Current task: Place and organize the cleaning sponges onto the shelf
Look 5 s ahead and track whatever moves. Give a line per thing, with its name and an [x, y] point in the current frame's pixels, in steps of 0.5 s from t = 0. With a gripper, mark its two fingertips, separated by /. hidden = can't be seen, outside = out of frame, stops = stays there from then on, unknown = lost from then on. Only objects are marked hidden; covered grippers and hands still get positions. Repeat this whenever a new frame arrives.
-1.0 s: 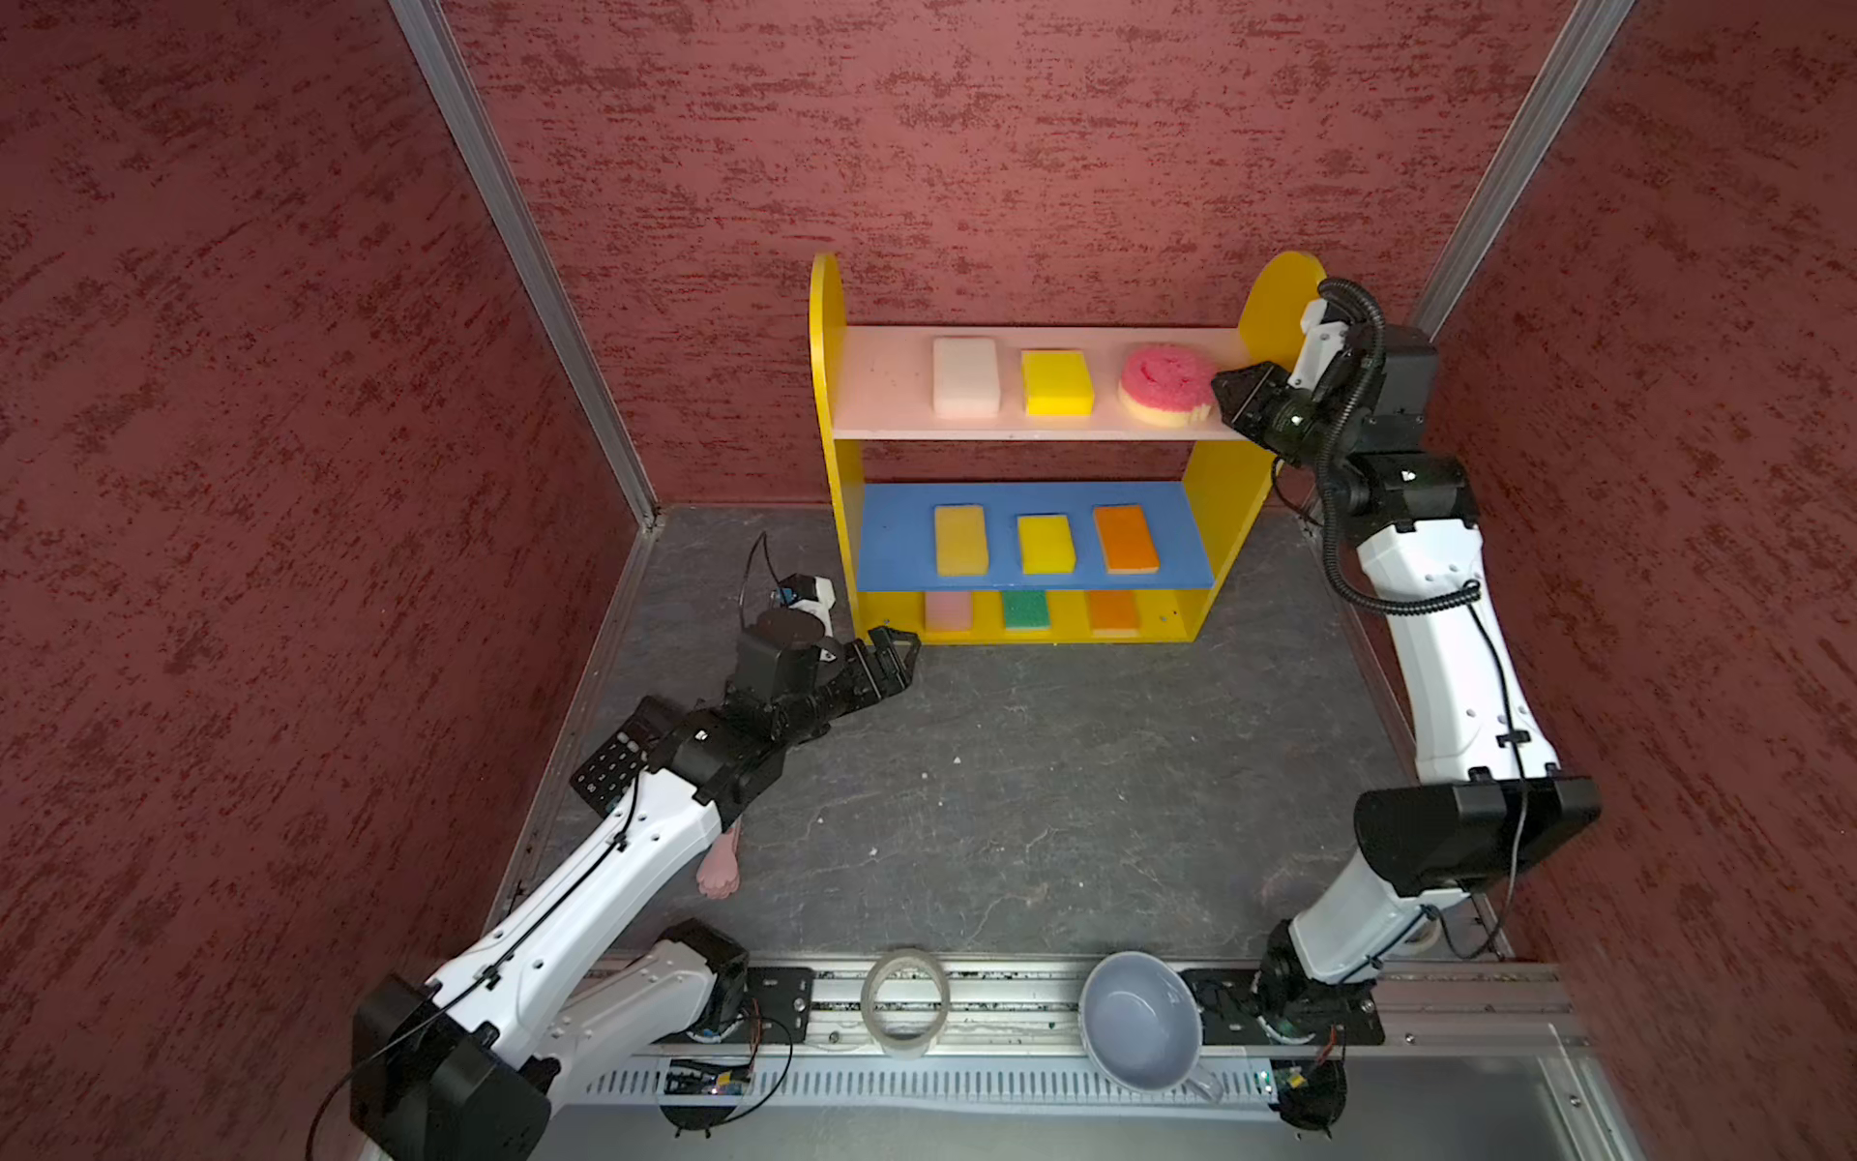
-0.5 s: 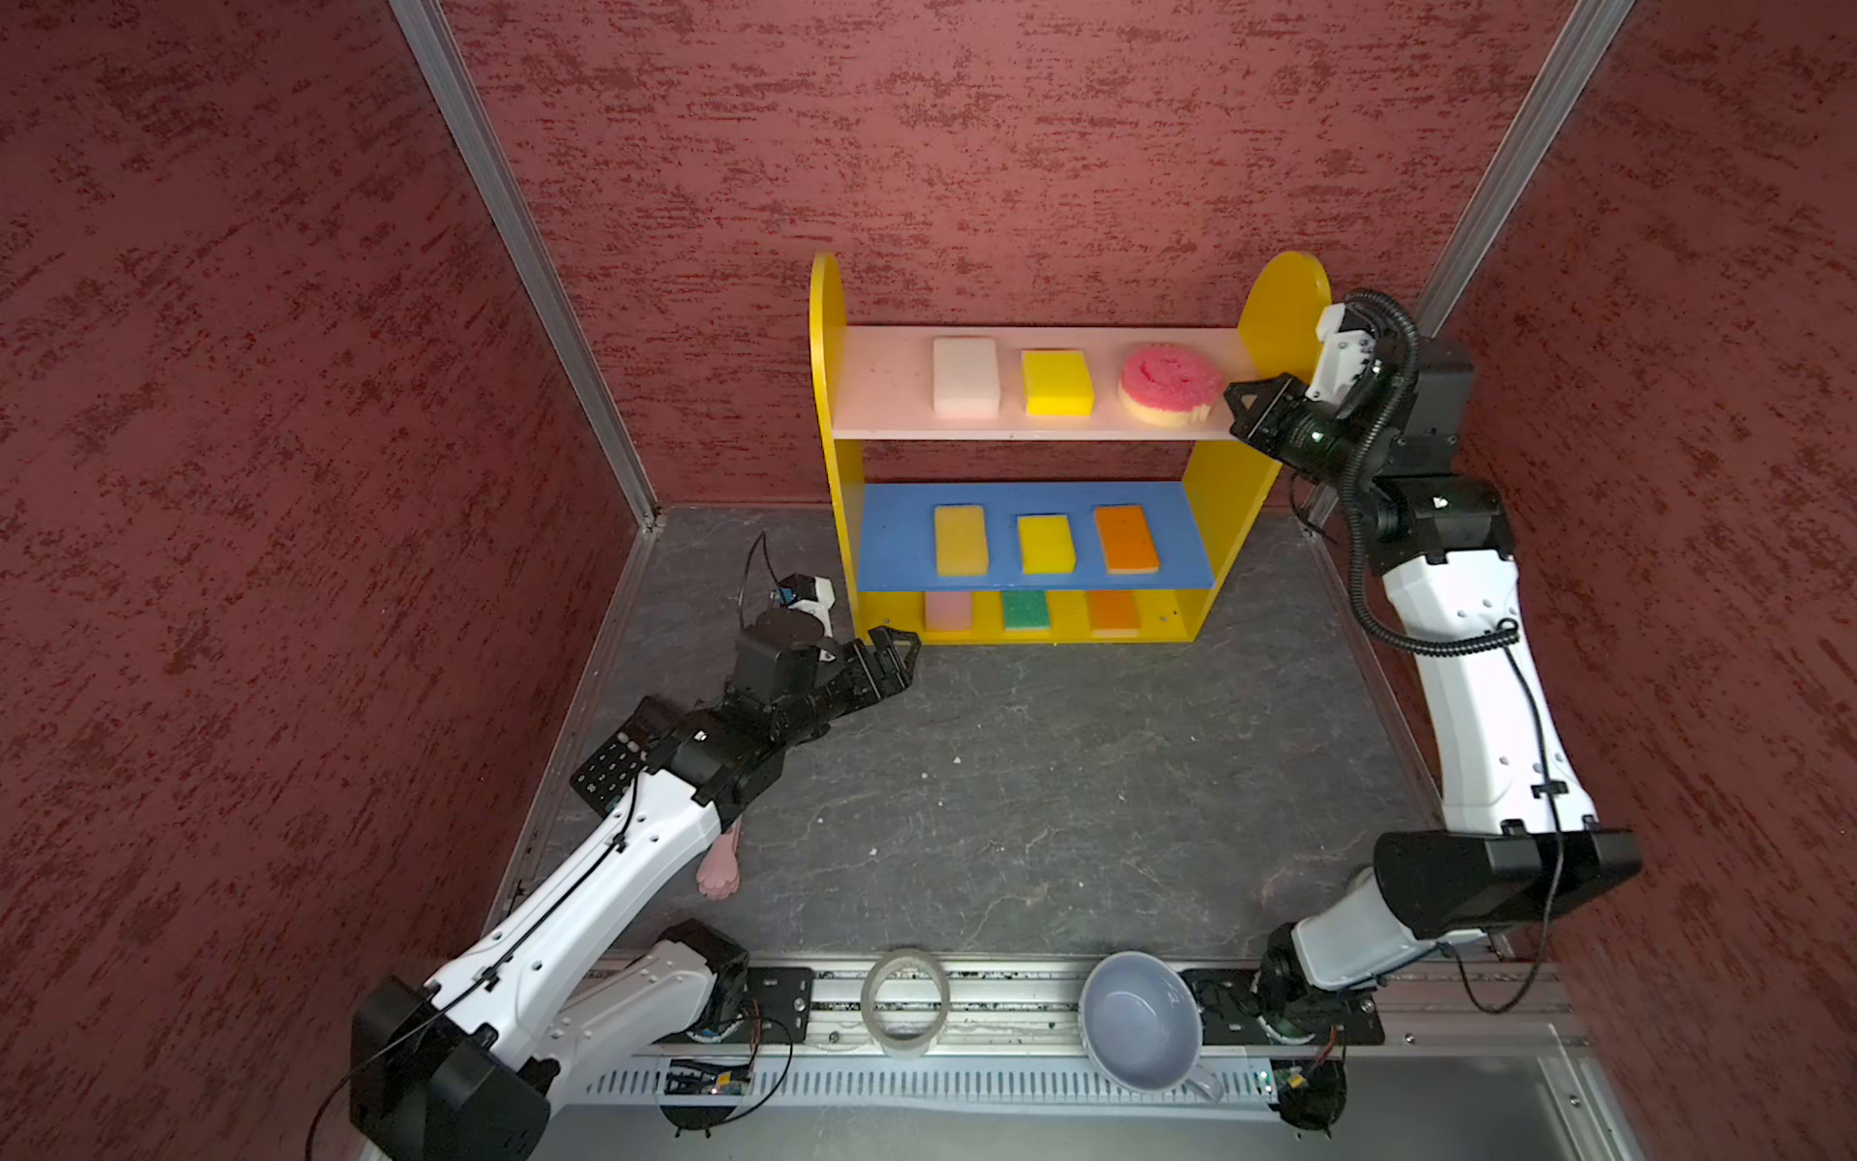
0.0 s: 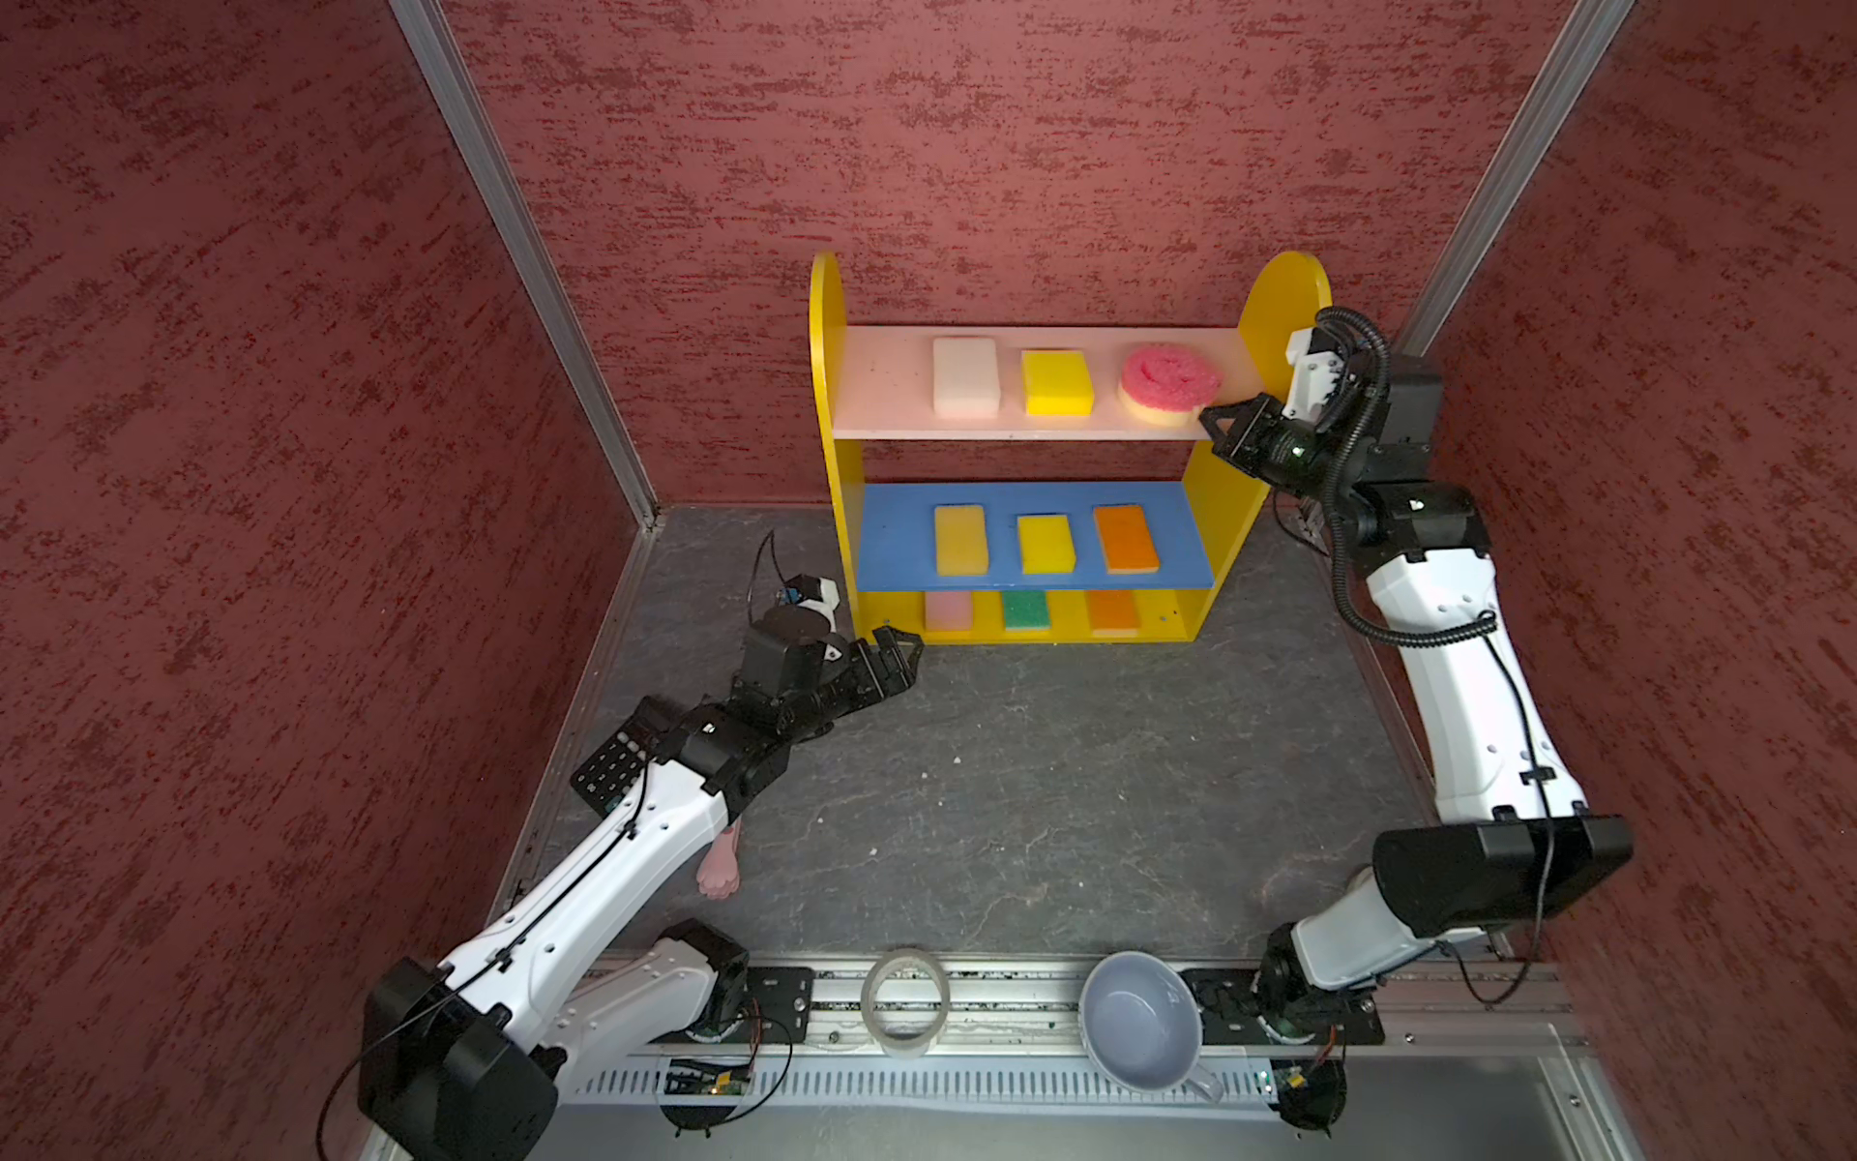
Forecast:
robot's left gripper: [863, 665]/[920, 642] [864, 666]/[921, 643] [864, 666]/[920, 642] [837, 661]/[899, 637] [734, 674]/[801, 640] [730, 696]/[806, 677] [709, 719]/[786, 699] [695, 714]/[773, 698] [676, 720]/[749, 698] [687, 663]/[754, 644] [724, 652]/[791, 646]
robot's right gripper: [1206, 414]/[1206, 414] [1195, 413]/[1195, 413] [1194, 411]/[1194, 411] [1204, 474]/[1210, 478] [1160, 623]/[1210, 638] [1181, 652]/[1240, 666] [1221, 631]/[1292, 649] [1233, 662]/[1305, 684] [1236, 641]/[1308, 663] [1246, 646]/[1315, 670] [1230, 648]/[1299, 666]

